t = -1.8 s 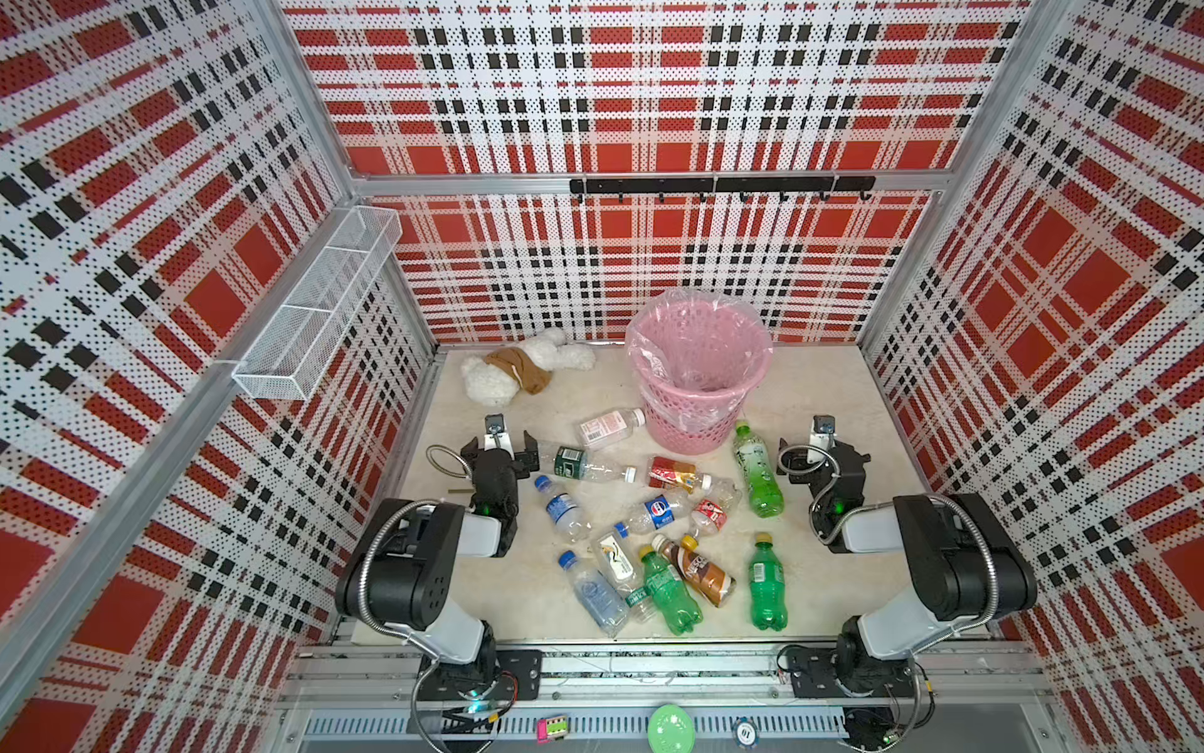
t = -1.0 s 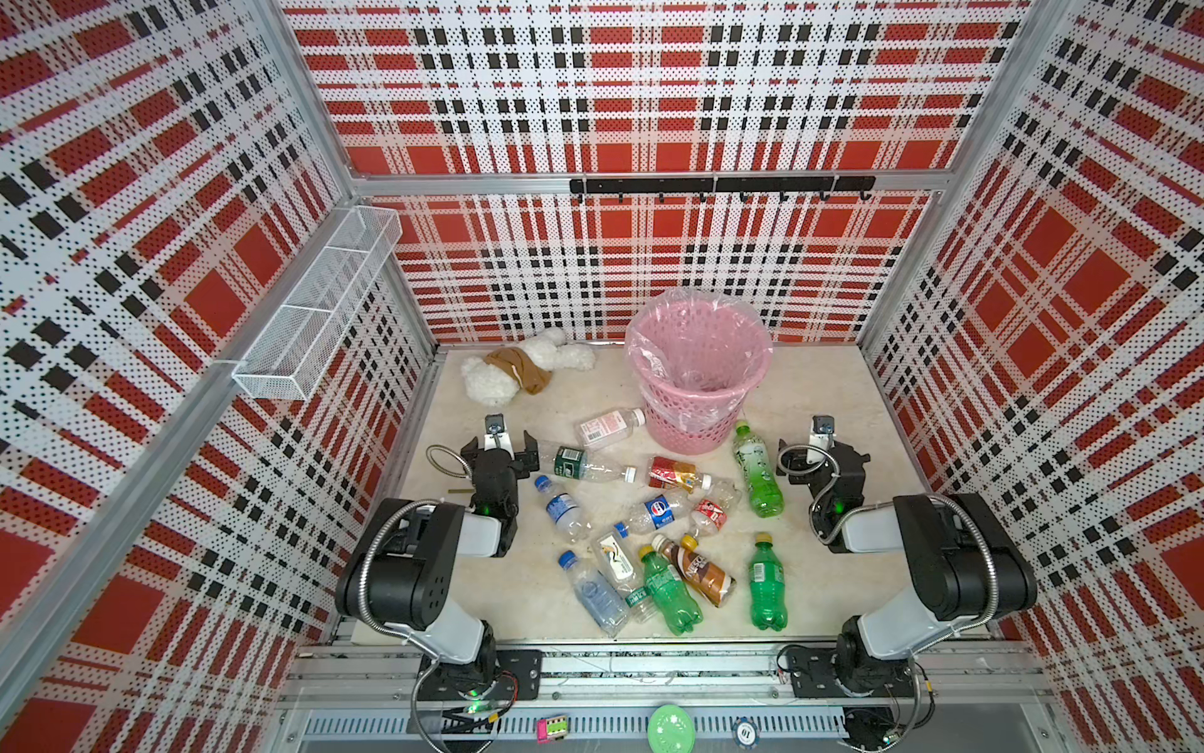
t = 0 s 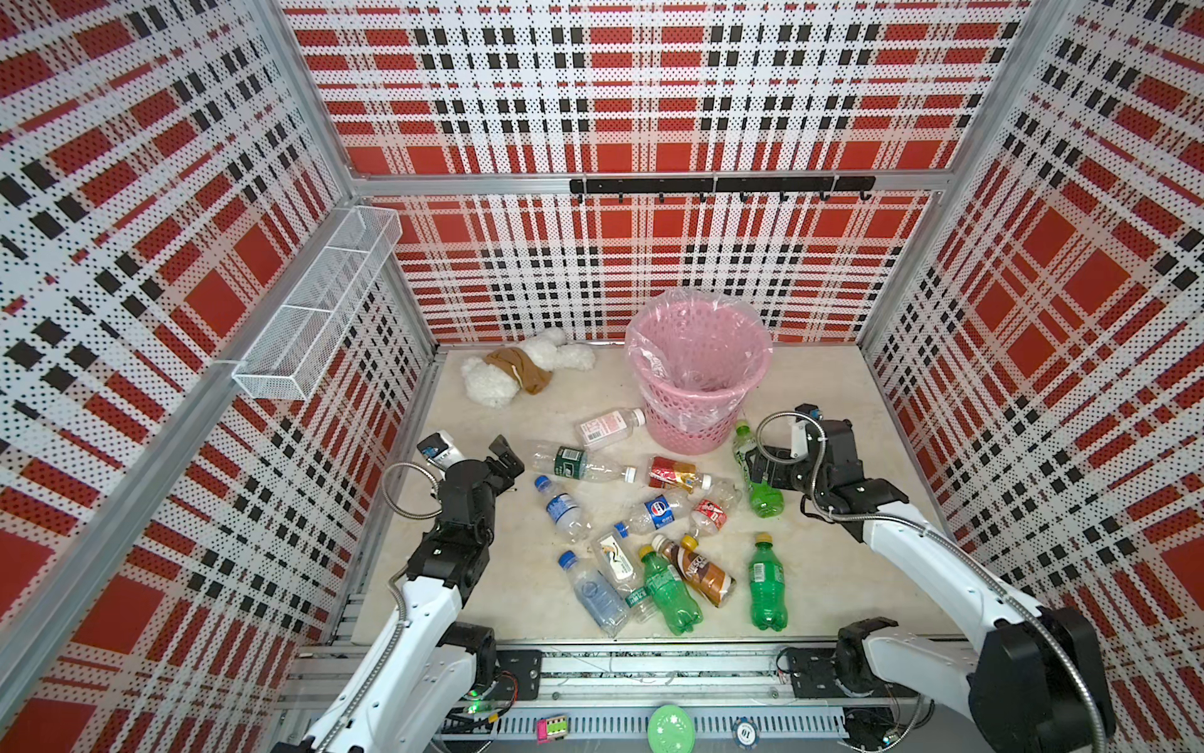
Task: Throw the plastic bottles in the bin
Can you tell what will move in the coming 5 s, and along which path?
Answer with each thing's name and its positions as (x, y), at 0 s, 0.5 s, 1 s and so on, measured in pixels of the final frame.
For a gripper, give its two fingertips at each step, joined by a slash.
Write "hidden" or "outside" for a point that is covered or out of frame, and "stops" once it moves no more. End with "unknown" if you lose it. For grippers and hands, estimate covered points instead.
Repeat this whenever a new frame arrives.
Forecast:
light green bottle: (758, 471) (761, 469) (772, 461) (815, 416) (749, 303) (695, 294) (701, 338) (715, 378) stops
robot's left gripper: (460, 468)/(502, 438) (466, 477)/(504, 445) (465, 478)/(502, 445) (468, 481)/(503, 447) (469, 497)/(504, 463) (469, 505)/(504, 471) (473, 509)/(506, 474) (478, 510)/(510, 474) (513, 551)/(548, 520) (539, 600)/(579, 572) (564, 603)/(605, 575)
robot's right gripper: (747, 455)/(790, 462) (734, 474)/(777, 481) (751, 469)/(773, 473) (800, 423)/(826, 429) (738, 306)/(764, 305) (678, 310)/(701, 305) (669, 311)/(716, 302) (730, 372)/(782, 368) (731, 396)/(781, 394) (738, 401)/(788, 401) (754, 409)/(806, 412)

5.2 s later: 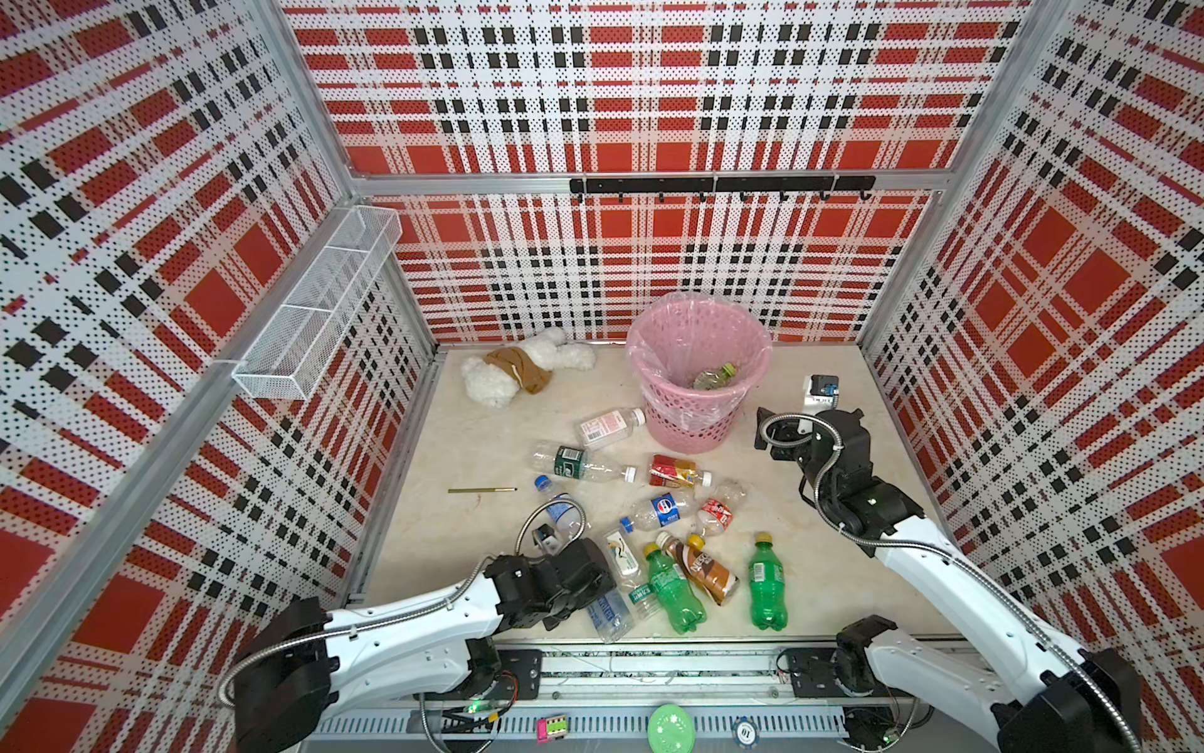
clear bottle with blue cap: (598, 597) (596, 586) (607, 508) (629, 385) (647, 321) (662, 348) (677, 375) stops
robot's left gripper: (568, 602)/(610, 574) (588, 589)/(612, 572) (546, 545)/(564, 529) (566, 399)/(586, 388) (658, 286)/(679, 285) (679, 288)/(700, 286) (667, 292)/(708, 288) (531, 379)/(570, 367) (499, 462)/(547, 448) (490, 480)/(535, 459) (492, 487)/(535, 464)
robot's right gripper: (759, 410)/(810, 414) (765, 410)/(815, 415) (763, 409)/(812, 416) (782, 423)/(831, 434) (792, 455)/(842, 469) (793, 455)/(843, 469) (792, 456)/(842, 469) (782, 455)/(830, 470) (767, 493)/(815, 509) (774, 556)/(825, 577) (753, 569)/(798, 586)

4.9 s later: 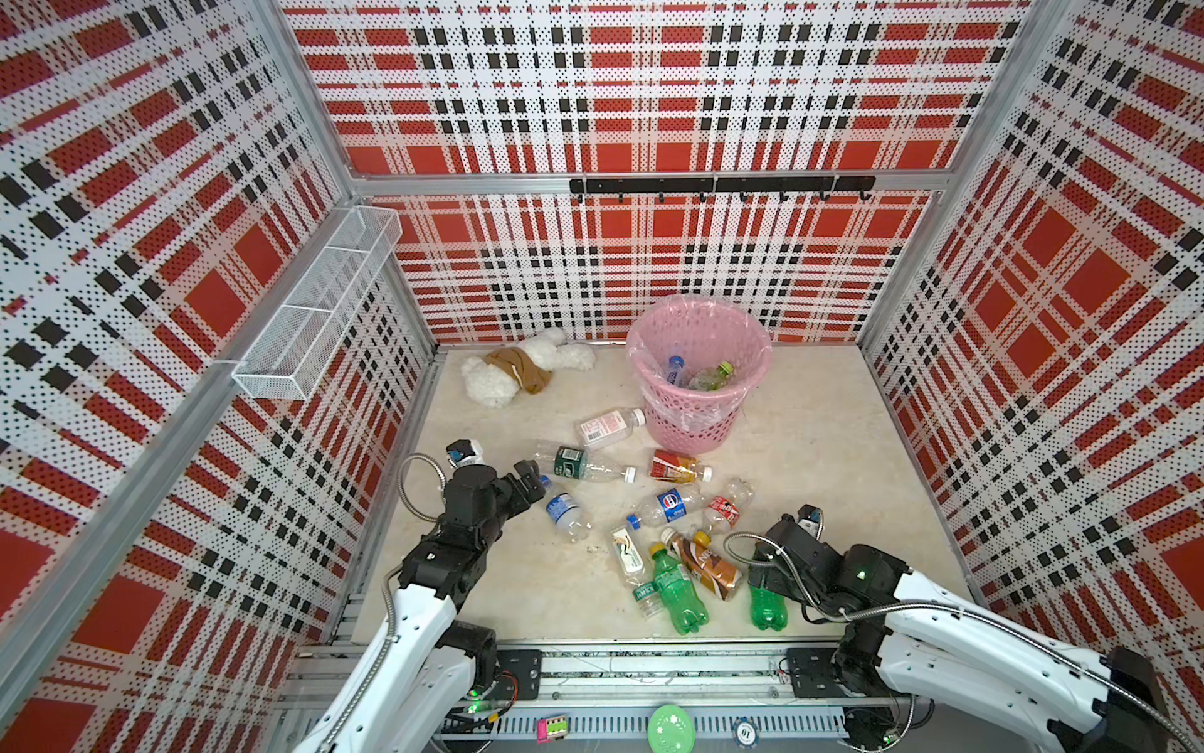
dark green bottle with yellow cap: (768, 585) (769, 580) (788, 542) (752, 392) (717, 301) (713, 341) (701, 368) (694, 384) stops
blue-label water bottle: (563, 508) (563, 508) (563, 508) (563, 508) (563, 508) (563, 508) (563, 508) (563, 508) (563, 508) (552, 503) (527, 489)
robot's left gripper: (492, 487)/(535, 464) (491, 489)/(533, 465) (488, 490)/(529, 464) (482, 514)/(521, 485) (478, 531)/(516, 499) (478, 533)/(516, 500) (488, 532)/(523, 498) (500, 538)/(535, 506) (533, 514)/(571, 492) (547, 516)/(572, 502) (519, 496)/(540, 483)
robot's right gripper: (752, 565)/(801, 583) (752, 568)/(779, 579) (772, 529)/(797, 543) (746, 383)/(772, 388) (699, 297)/(724, 298) (690, 301)/(734, 303) (749, 384)/(794, 387) (750, 413)/(795, 422) (761, 409)/(807, 419) stops

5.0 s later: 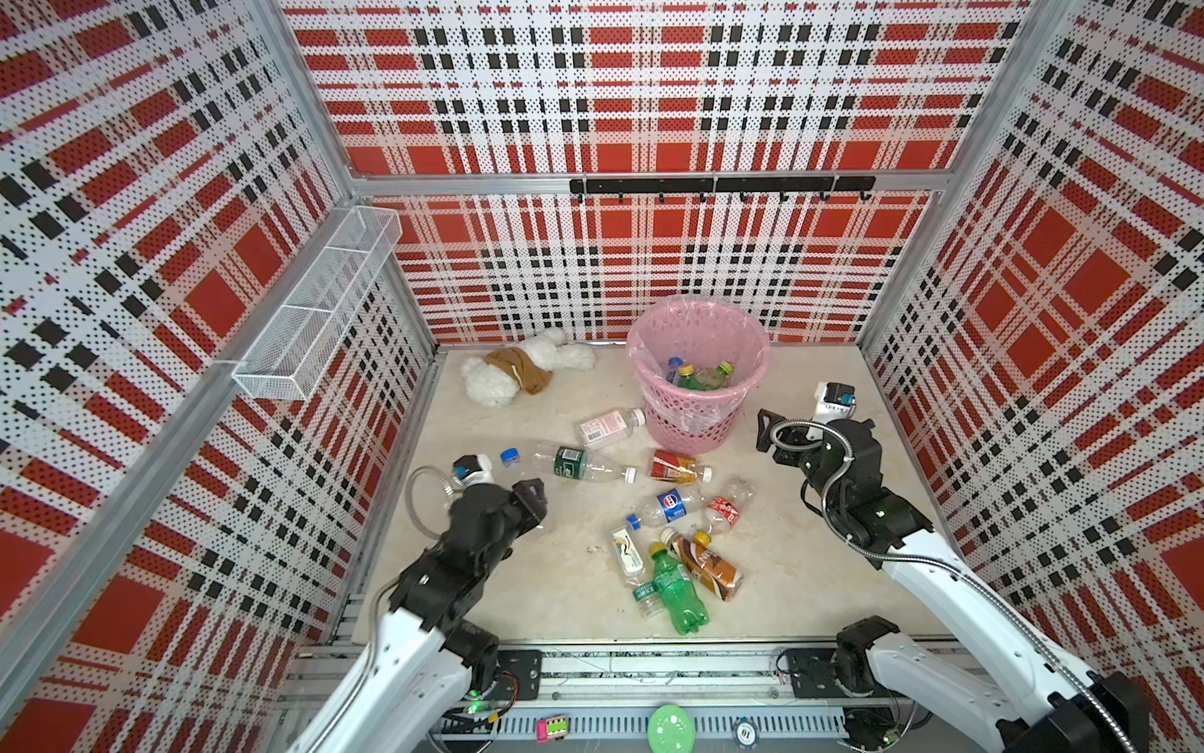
blue-label water bottle: (527, 489) (610, 387) (690, 313) (712, 347) (709, 370) stops
clear red-label bottle with yellow cap: (724, 508) (724, 508) (724, 508) (724, 508) (724, 508) (724, 508) (724, 508) (724, 508) (724, 508) (732, 507) (783, 488)
robot's left gripper: (519, 496)/(540, 483) (546, 414)/(570, 409) (689, 305)/(714, 307) (703, 292)/(736, 295) (676, 289)/(725, 293) (547, 472)/(595, 462) (527, 489)/(572, 471) (526, 491)/(568, 471) stops
robot's right gripper: (761, 412)/(807, 422) (766, 418)/(811, 429) (786, 455)/(831, 471) (784, 458)/(830, 474) (777, 457)/(824, 472) (766, 456)/(810, 472) (764, 471)/(806, 491) (724, 493)/(766, 510) (714, 493)/(752, 511) (719, 495)/(740, 509) (771, 475)/(791, 492)

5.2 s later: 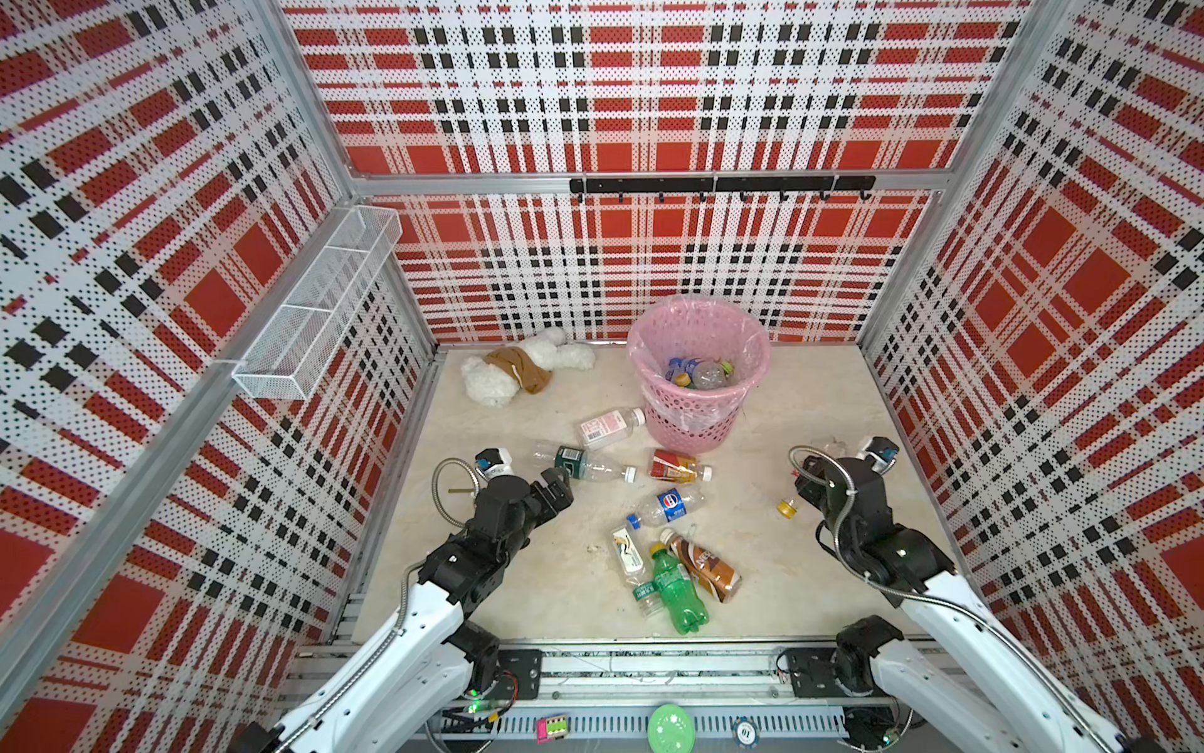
clear red-label bottle with yellow cap: (815, 476) (794, 390) (744, 335) (703, 331) (674, 355) stops
clear bottle with white and green label: (634, 569) (634, 569) (634, 569) (634, 569) (634, 569) (633, 569) (632, 569) (630, 569) (618, 567) (559, 537) (567, 440)
robot's left gripper: (526, 495)/(565, 471) (522, 497)/(560, 473) (512, 517)/(547, 490) (512, 521)/(548, 493) (526, 519)/(561, 491) (569, 556)/(610, 538) (591, 557)/(636, 543) (608, 555)/(644, 544) (605, 549)/(631, 539) (540, 520)/(558, 506) (542, 437)/(563, 426)
robot's right gripper: (807, 458)/(829, 474) (792, 374)/(819, 383) (713, 304)/(737, 307) (692, 301)/(737, 305) (755, 417)/(799, 426) (751, 429)/(794, 443) stops

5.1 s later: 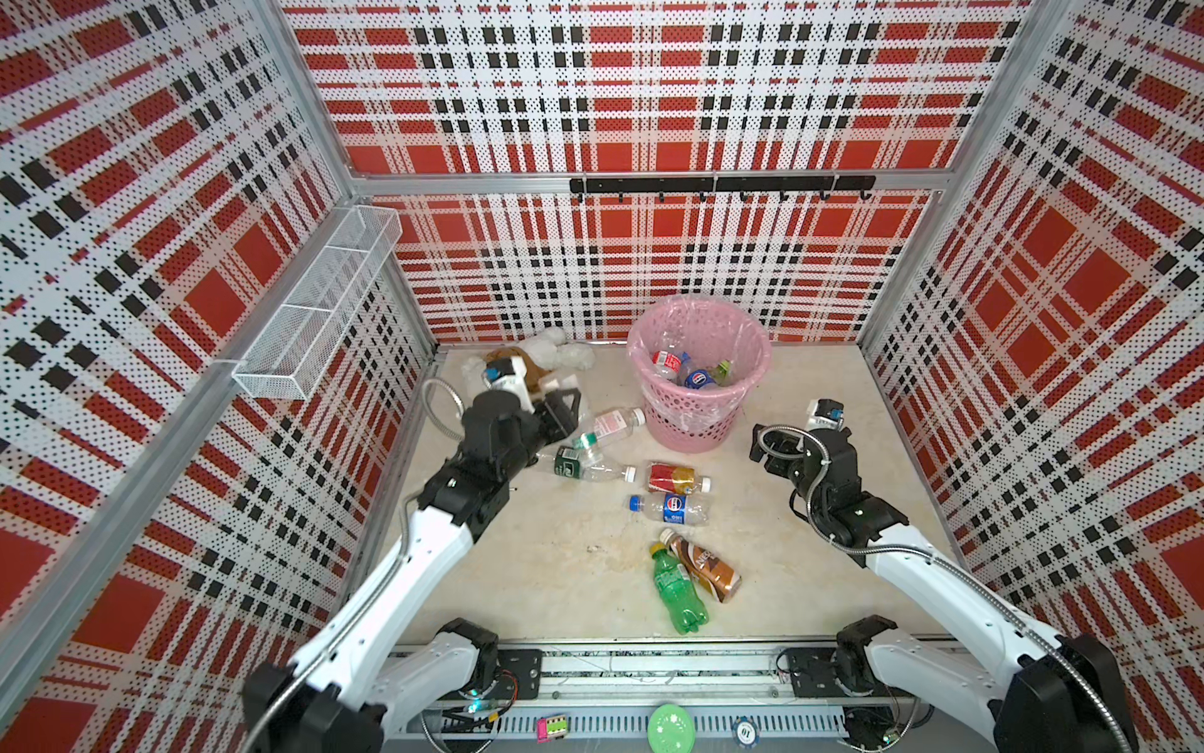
clear bottle with white and green label: (572, 418) (660, 328) (682, 326) (688, 344) (692, 360) stops
brown drink bottle: (705, 567) (705, 567) (705, 567) (705, 567) (705, 567) (705, 567) (705, 567) (705, 567) (711, 565) (730, 503) (760, 400)
robot's left gripper: (557, 402)/(579, 393) (657, 286)/(681, 285) (683, 287)/(705, 286) (668, 297)/(709, 295) (550, 410)/(598, 405) (526, 476)/(572, 461) (532, 483)/(575, 465) (528, 488)/(570, 468) stops
robot's right gripper: (756, 427)/(799, 442) (763, 428)/(806, 444) (763, 432)/(806, 448) (762, 433)/(805, 449) (755, 438)/(798, 453) (744, 463)/(788, 472) (722, 554)/(765, 541) (695, 576)/(735, 555) (693, 571)/(723, 558) (724, 569)/(750, 562) (788, 469)/(815, 476)

